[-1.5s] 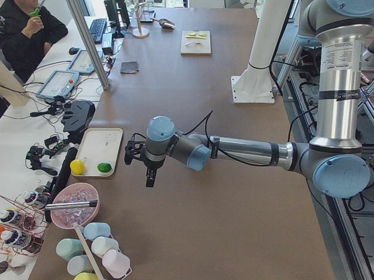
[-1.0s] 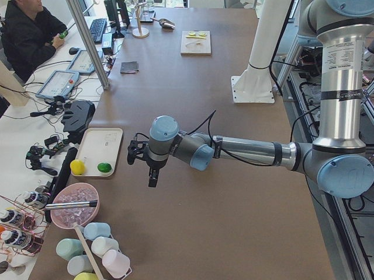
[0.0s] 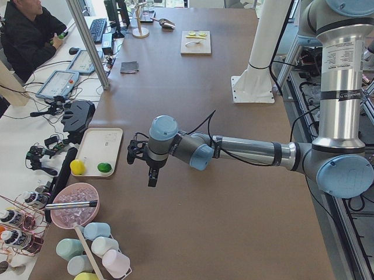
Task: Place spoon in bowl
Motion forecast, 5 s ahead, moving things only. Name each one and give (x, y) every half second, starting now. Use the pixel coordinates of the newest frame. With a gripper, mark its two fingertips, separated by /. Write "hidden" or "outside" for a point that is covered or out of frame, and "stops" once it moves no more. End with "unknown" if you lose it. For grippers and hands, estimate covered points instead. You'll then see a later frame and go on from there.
light green bowl: hidden hidden hidden (197, 150) (197, 150) (197, 150) (197, 150) (197, 150) (194, 141) (181, 110) (176, 95)
robot's left gripper: (151, 184)/(154, 164) (148, 178)/(151, 159) (143, 167)/(148, 149) (151, 162)/(155, 145) (177, 165)/(179, 149) (190, 165)/(193, 150) (193, 164)/(196, 153) (194, 161)/(196, 155) (194, 151)/(194, 151) (181, 123)/(181, 122) (173, 93)/(173, 92)

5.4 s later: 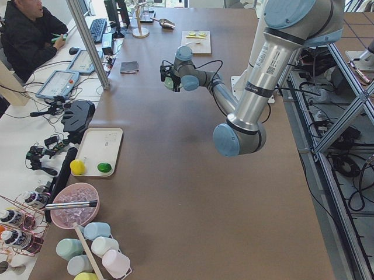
light green bowl: (171, 83) (176, 83) (180, 83) stops
robot's left gripper: (181, 88)/(181, 87) (184, 88)/(184, 87) (183, 91)/(183, 84) (176, 89)/(176, 77) (172, 95)/(173, 83) stops
robot's right gripper: (181, 4)/(181, 1) (181, 5)/(181, 2) (180, 5)/(181, 2) (182, 10)/(181, 7) (186, 24)/(183, 20) (191, 36)/(187, 32) (191, 44)/(187, 39) (190, 47)/(187, 42) (190, 47)/(188, 44) (189, 46)/(189, 45) (186, 44)/(185, 43)

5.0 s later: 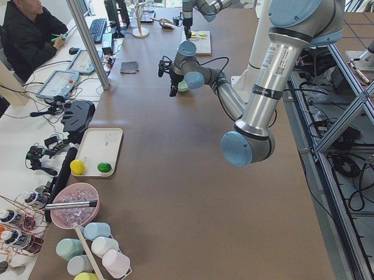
white spoon: (191, 40) (181, 45) (177, 53) (177, 63) (177, 73) (177, 78) (177, 80) stops
robot's left gripper: (171, 97)/(172, 84) (168, 108)/(171, 95) (163, 132)/(168, 119) (158, 146)/(162, 132) (153, 149)/(157, 135) (149, 151)/(153, 137) (149, 150)/(153, 136) (149, 145)/(153, 131) (149, 145)/(154, 130) (154, 160)/(158, 144) (154, 184)/(159, 166)
robot's right gripper: (186, 43)/(186, 43) (174, 45)/(174, 44) (171, 55)/(171, 54) (166, 69)/(167, 68) (167, 74)/(167, 73) (170, 77)/(171, 76) (173, 80)/(174, 78) (167, 71)/(169, 66) (163, 36)/(164, 31) (172, 16)/(171, 11) (184, 12)/(182, 7)

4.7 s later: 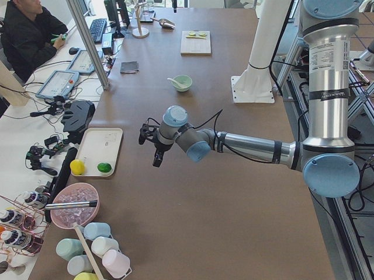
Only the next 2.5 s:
robot's left gripper: (154, 167)/(158, 151) (157, 198)/(162, 177) (159, 203)/(162, 180) (160, 205)/(163, 183) (158, 203)/(162, 182) (157, 203)/(161, 182)
robot's right gripper: (177, 13)/(175, 8) (187, 12)/(186, 7) (189, 10)/(189, 6) (188, 7)/(187, 3) stops

